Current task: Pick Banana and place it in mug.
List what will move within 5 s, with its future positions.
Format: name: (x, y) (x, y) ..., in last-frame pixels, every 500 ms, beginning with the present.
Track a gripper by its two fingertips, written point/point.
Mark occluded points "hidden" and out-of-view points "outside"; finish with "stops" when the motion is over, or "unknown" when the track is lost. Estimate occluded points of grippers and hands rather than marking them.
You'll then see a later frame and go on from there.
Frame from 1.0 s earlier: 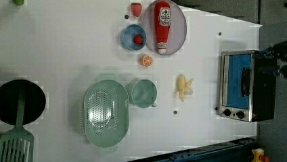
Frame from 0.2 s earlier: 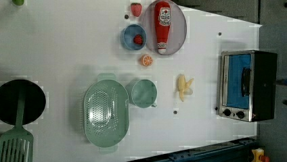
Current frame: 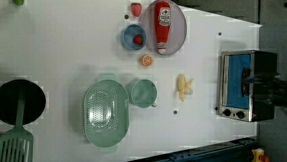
peeled toy banana: (184, 87) (184, 87) (184, 87) (184, 85) (194, 84) (215, 82) (226, 82) (202, 90) (178, 98) (160, 91) (147, 88)
black robot gripper: (243, 79)/(255, 97) (197, 93)/(211, 101) (186, 85)/(197, 87) (180, 90)/(186, 90) (186, 91)/(190, 92) (206, 90)/(210, 91) (216, 92)/(219, 93) (191, 100)/(195, 102) (167, 109)/(171, 111) (149, 100)/(153, 101) (137, 96)/(142, 99)

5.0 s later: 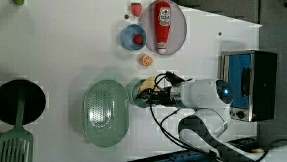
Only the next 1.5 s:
peeled toy banana: (148, 87) (143, 97) stops
black robot gripper: (136, 96)/(140, 98) (154, 90)/(170, 99) (205, 83)/(219, 98) (244, 91)/(255, 110)

